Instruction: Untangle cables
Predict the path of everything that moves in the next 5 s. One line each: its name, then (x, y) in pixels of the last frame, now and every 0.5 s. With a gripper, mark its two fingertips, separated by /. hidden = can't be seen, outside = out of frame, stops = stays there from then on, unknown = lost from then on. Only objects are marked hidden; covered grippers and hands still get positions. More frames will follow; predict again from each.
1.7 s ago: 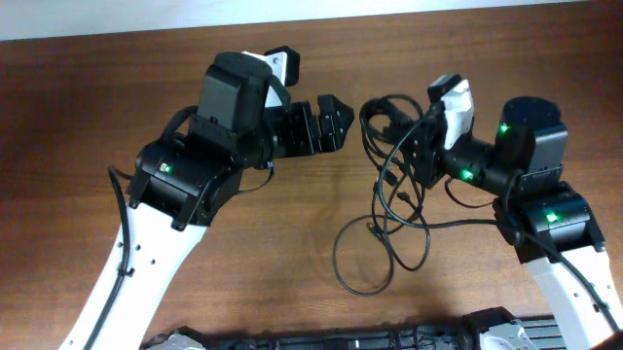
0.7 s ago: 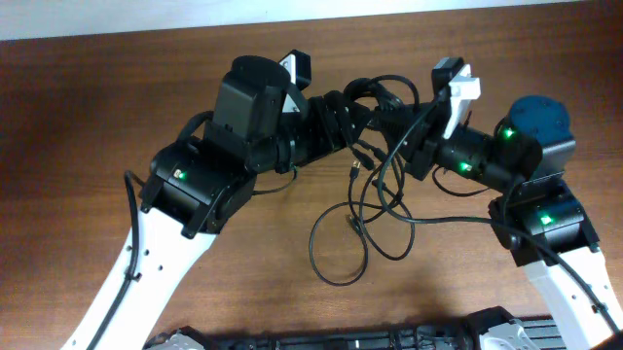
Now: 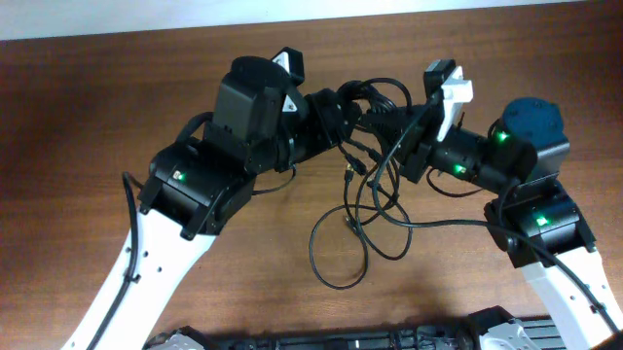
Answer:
black cable: (363, 192) (362, 192) (362, 192) (355, 193) (333, 194) (322, 195) (325, 197) (329, 197) (333, 198) (336, 196) (333, 189)
black cable with silver plugs: (378, 166) (377, 165) (376, 165) (368, 168) (342, 166) (330, 165) (334, 168) (339, 174) (345, 181) (349, 178) (343, 166)
coiled black cable: (372, 118) (370, 118) (369, 118) (361, 118) (344, 126) (338, 132) (341, 135) (341, 136) (341, 138) (341, 135) (333, 125)
robot's left gripper: (332, 122)/(357, 109) (336, 120)/(355, 108) (345, 114)/(351, 111) (346, 114)/(348, 113) (329, 106)/(332, 106) (324, 111)/(325, 112) (332, 115)/(334, 115) (337, 115)/(339, 115) (320, 119)/(322, 118) (314, 120)/(315, 119) (312, 120)/(313, 119)
robot's right gripper: (366, 115)/(366, 115) (364, 115)/(364, 115) (362, 117)/(362, 117) (360, 122)/(362, 120) (358, 135)/(380, 119) (365, 133)/(376, 124) (364, 134)/(376, 125) (368, 132)/(368, 131) (366, 131)/(367, 131) (373, 129)/(374, 129) (381, 130)/(385, 130)

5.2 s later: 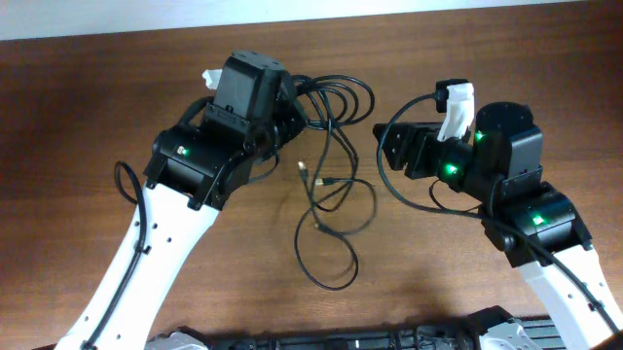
black cable: (329, 185) (323, 187) (316, 190) (311, 192) (319, 194) (329, 197) (330, 197) (332, 193) (336, 188) (327, 170) (323, 168)
black cable with silver plugs: (337, 159) (327, 159) (317, 158) (308, 156) (327, 159) (345, 167) (343, 174) (346, 169) (351, 161) (337, 145) (329, 145)
coiled black cable: (327, 119) (324, 120) (321, 122) (317, 125) (333, 130) (350, 138) (345, 139) (343, 135) (342, 130) (328, 116) (325, 116)
robot's left gripper: (293, 112)/(294, 111) (290, 113)/(291, 112) (286, 106)/(288, 106) (287, 104)/(288, 105) (318, 101)/(319, 102) (337, 111)/(338, 112) (317, 114)/(319, 115) (300, 110)/(301, 109) (298, 110)/(299, 109) (288, 105)/(289, 105) (286, 105)/(288, 104)
robot's right gripper: (376, 128)/(403, 126) (362, 136)/(394, 122) (358, 148)/(389, 125) (355, 153)/(385, 127) (351, 159)/(378, 128) (364, 142)/(365, 141) (364, 139)/(364, 139) (373, 134)/(373, 134) (394, 129)/(394, 129) (381, 132)/(401, 127) (362, 146)/(389, 127)

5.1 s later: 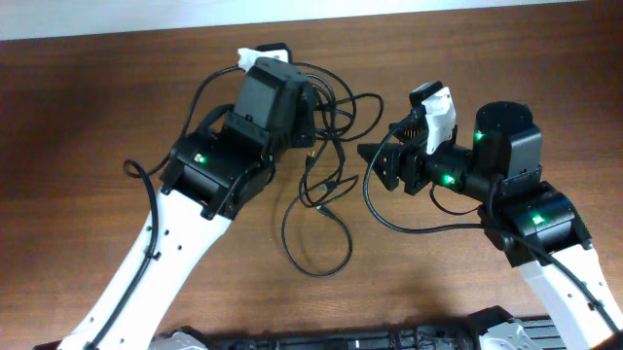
black cable: (322, 169) (334, 173) (343, 175) (347, 177) (358, 173) (361, 165) (366, 161) (354, 155) (350, 147) (355, 154) (357, 157)
black cable with silver plugs: (328, 146) (342, 156) (351, 159) (355, 156) (363, 150) (369, 147) (376, 148) (360, 133) (353, 124) (360, 140) (360, 147)
coiled black cable: (325, 117) (344, 129) (354, 129) (349, 124) (355, 122) (356, 121) (359, 121) (349, 108) (348, 101) (360, 115) (362, 120)
robot's left gripper: (291, 104)/(292, 104) (315, 107)/(317, 108) (337, 106)/(338, 106) (308, 110)/(309, 110) (314, 113)/(315, 113) (310, 123)/(311, 123) (306, 124)/(307, 124) (307, 104)/(308, 104) (319, 94)/(321, 94) (340, 103)/(341, 104) (341, 102)/(342, 103)
robot's right gripper: (361, 147)/(389, 128) (368, 143)/(382, 132) (375, 138)/(375, 138) (385, 132)/(386, 132) (398, 133)/(399, 133) (401, 125)/(401, 125) (400, 109)/(400, 109) (417, 130)/(429, 141) (381, 139)/(422, 129) (375, 146)/(395, 133) (385, 135)/(385, 135)

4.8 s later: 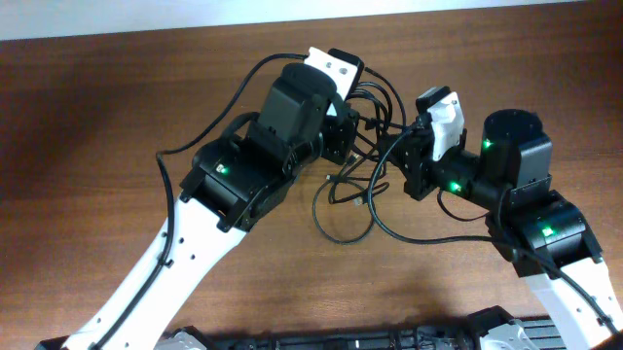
black cable: (356, 157) (358, 157) (356, 157) (349, 161) (371, 175) (378, 183) (378, 183) (376, 181) (372, 177) (353, 162) (338, 164)
black cable with silver plugs: (363, 146) (357, 149) (351, 147) (355, 138) (385, 170) (390, 174) (391, 169) (389, 164) (381, 159) (362, 139) (348, 139)
coiled black cable: (366, 121) (356, 118) (346, 115) (350, 116) (383, 144) (389, 151) (386, 150) (379, 149) (366, 148) (350, 130) (332, 130)
robot's left gripper: (344, 105)/(345, 106) (323, 100)/(325, 100) (310, 100)/(312, 99) (327, 97)/(328, 98) (369, 130)/(370, 131) (364, 147)/(365, 148) (351, 147)/(352, 148) (375, 130)/(376, 131) (339, 118)/(340, 119) (303, 97)/(304, 98) (309, 85)/(322, 90)
robot's right gripper: (383, 139)/(383, 139) (400, 144)/(400, 144) (417, 147)/(431, 143) (403, 143)/(444, 136) (408, 139)/(450, 134) (423, 135)/(465, 141) (424, 132)/(471, 141) (419, 131)/(466, 141) (424, 136)/(472, 148) (427, 136)/(475, 148) (438, 137)/(487, 149)

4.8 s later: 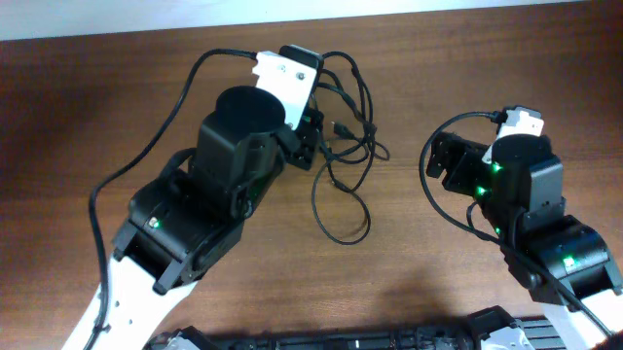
black cable: (342, 154) (334, 179) (328, 194) (326, 193) (326, 193) (326, 193) (326, 193) (329, 184) (353, 147) (422, 126) (417, 136)
black cable with silver plugs: (351, 126) (342, 158) (337, 177) (337, 177) (337, 177) (337, 177) (336, 177) (332, 179) (341, 183) (403, 196) (397, 201)
coiled black cable: (341, 119) (319, 148) (303, 164) (300, 163) (300, 163) (300, 163) (299, 164) (297, 164) (308, 166) (362, 193) (362, 192)
robot's left gripper: (305, 88)/(306, 89) (291, 77)/(352, 99) (228, 97)/(290, 95) (190, 129)/(250, 123) (180, 127)/(238, 133) (189, 126)/(245, 138) stops
robot's right gripper: (437, 136)/(486, 148) (438, 137)/(487, 149) (437, 137)/(486, 149) (396, 145)/(447, 136) (376, 155)/(421, 134) (340, 168)/(370, 135) (316, 184)/(328, 166) (327, 162)/(327, 162) (394, 76)/(394, 76) (452, 51)/(452, 51) (450, 65)/(450, 65)

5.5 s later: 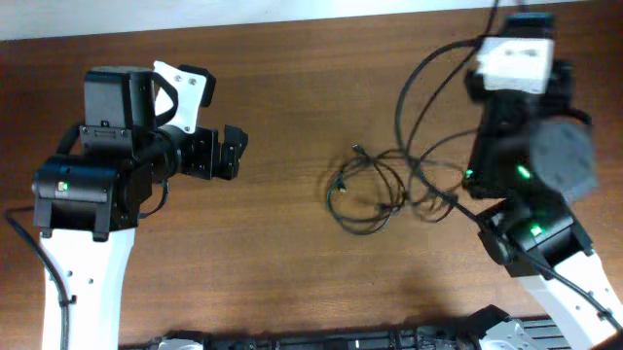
black cable: (448, 122) (500, 130) (516, 127) (521, 133) (549, 142) (563, 139) (580, 116) (584, 154) (594, 185) (595, 180) (596, 175)
black cable with silver plugs: (399, 192) (411, 178) (421, 190) (425, 188) (429, 182) (438, 184) stops
coiled black cable: (365, 188) (380, 178) (382, 180) (382, 180) (386, 182) (393, 184) stops
robot's right gripper: (542, 10)/(542, 10) outside outside outside outside outside outside outside outside outside outside

